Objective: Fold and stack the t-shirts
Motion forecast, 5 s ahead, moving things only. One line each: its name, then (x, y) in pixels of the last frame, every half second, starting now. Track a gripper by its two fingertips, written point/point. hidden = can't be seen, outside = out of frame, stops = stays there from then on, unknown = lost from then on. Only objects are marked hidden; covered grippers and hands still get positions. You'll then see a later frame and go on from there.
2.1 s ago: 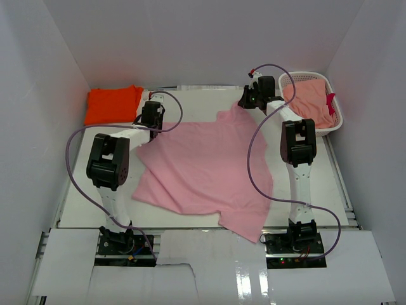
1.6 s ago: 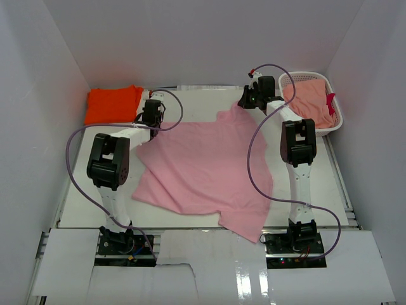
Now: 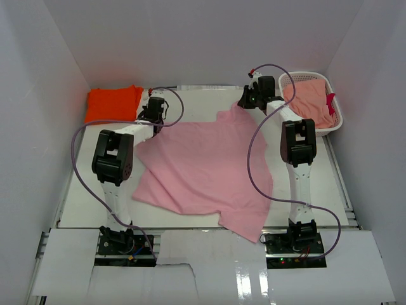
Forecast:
pink t-shirt: (208, 168) (208, 168) (207, 166) (206, 163) stops
robot's left gripper: (149, 121)/(149, 121) (145, 121)/(145, 121) (141, 124)/(141, 124) (141, 120)/(141, 120) (141, 119)/(141, 119) (140, 118)/(141, 118) (149, 126)/(156, 124) (139, 160)/(157, 155) (145, 174)/(160, 169) (136, 177)/(150, 174) (134, 184)/(149, 179)
robot's right gripper: (239, 104)/(239, 104) (239, 102)/(239, 102) (239, 103)/(239, 103) (243, 102)/(243, 102) (244, 98)/(246, 98) (242, 94)/(249, 93) (228, 111)/(244, 108) (232, 143)/(249, 140) (228, 145)/(245, 142) (225, 135)/(241, 132) (226, 129)/(242, 128)

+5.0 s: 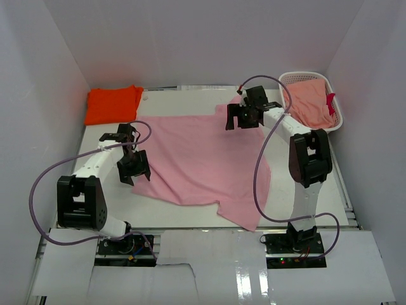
pink t-shirt: (206, 160) (206, 160) (206, 160) (207, 158) (209, 155) (210, 153) (210, 151) stops
robot's left gripper: (134, 184)/(149, 179) (135, 187)/(150, 182) (136, 191)/(150, 187) (133, 191)/(148, 187) (133, 191)/(147, 188) (139, 191)/(142, 190) (139, 191)/(139, 191) (139, 193)/(139, 193) (135, 190)/(140, 189) (134, 166)/(141, 163) (141, 170)/(150, 166)
robot's right gripper: (226, 129)/(242, 128) (226, 133)/(242, 131) (226, 131)/(242, 130) (227, 126)/(243, 125) (229, 122)/(244, 121) (229, 122)/(244, 121) (229, 121)/(245, 120) (233, 118)/(248, 117) (232, 117)/(247, 117) (241, 109)/(259, 107) (241, 153)/(259, 152)

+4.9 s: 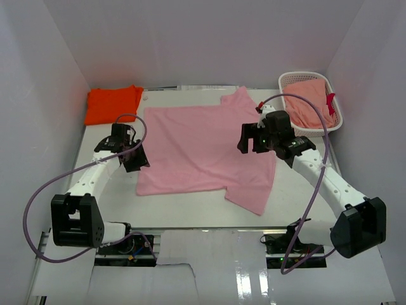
pink t-shirt: (209, 149) (209, 149) (209, 149) (209, 149) (209, 147) (209, 141) (209, 134) stops
robot's left gripper: (140, 168)/(149, 165) (145, 139)/(152, 135) (163, 139)/(172, 137) (162, 143)/(171, 141) (162, 140)/(171, 139) (162, 136)/(171, 135) (164, 127)/(173, 125) (165, 123)/(173, 121) (159, 121)/(169, 119) (140, 128)/(151, 125) (137, 156)/(145, 151)
robot's right gripper: (238, 145)/(257, 143) (236, 136)/(255, 134) (236, 140)/(254, 137) (234, 144)/(251, 141) (235, 142)/(252, 140) (234, 136)/(251, 134) (234, 128)/(251, 127) (235, 124)/(251, 123) (237, 122)/(253, 121) (236, 149)/(256, 144) (245, 178)/(265, 178)

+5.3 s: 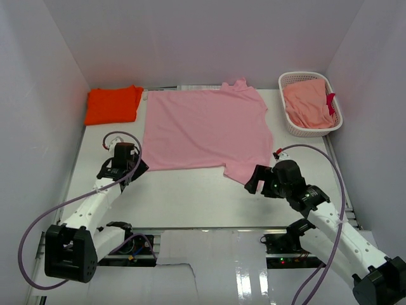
robot's left gripper: (139, 171)/(146, 166) (140, 181)/(145, 174) (140, 178)/(144, 172) (135, 177)/(139, 171) (132, 177)/(137, 171) (132, 178)/(137, 172) (136, 177)/(141, 169) (138, 172)/(142, 166) (140, 169)/(142, 167) (139, 175)/(142, 171) (139, 175)/(142, 171)
robot's right gripper: (246, 186)/(264, 189) (249, 194)/(262, 199) (250, 190)/(259, 195) (252, 186)/(259, 189) (256, 186)/(259, 188) (257, 187)/(257, 187) stops

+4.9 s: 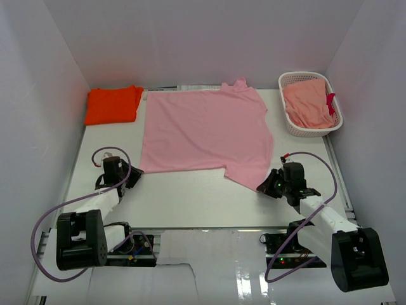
pink t-shirt: (208, 132) (208, 132) (208, 132) (207, 131) (206, 130) (205, 128) (205, 126) (204, 124) (204, 123) stops
robot's left gripper: (139, 176)/(142, 171) (140, 172)/(142, 169) (141, 172)/(141, 172) (140, 171)/(140, 171) (139, 165)/(139, 165) (138, 163)/(138, 163) (137, 153)/(137, 153) (136, 151)/(136, 151) (135, 143)/(135, 143) (135, 138)/(135, 138) (136, 134)/(136, 134)
robot's right gripper: (258, 188)/(258, 188) (258, 188)/(258, 188) (259, 187)/(259, 187) (260, 170)/(260, 170) (260, 158)/(260, 158) (261, 150)/(261, 150) (262, 147)/(262, 147) (262, 138)/(262, 138) (261, 131)/(261, 131) (260, 126)/(260, 126) (258, 122)/(258, 122)

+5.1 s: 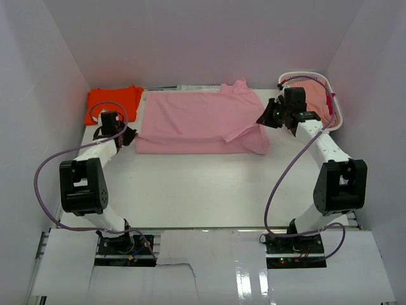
robot's right gripper: (258, 122)/(258, 122) (258, 116)/(259, 116) (257, 116)/(257, 116) (256, 114)/(256, 114) (255, 114)/(255, 114) (254, 111)/(254, 111) (252, 114)/(252, 114) (251, 109)/(251, 109) (248, 112)/(248, 112) (246, 107)/(248, 108) (243, 106)/(250, 108)

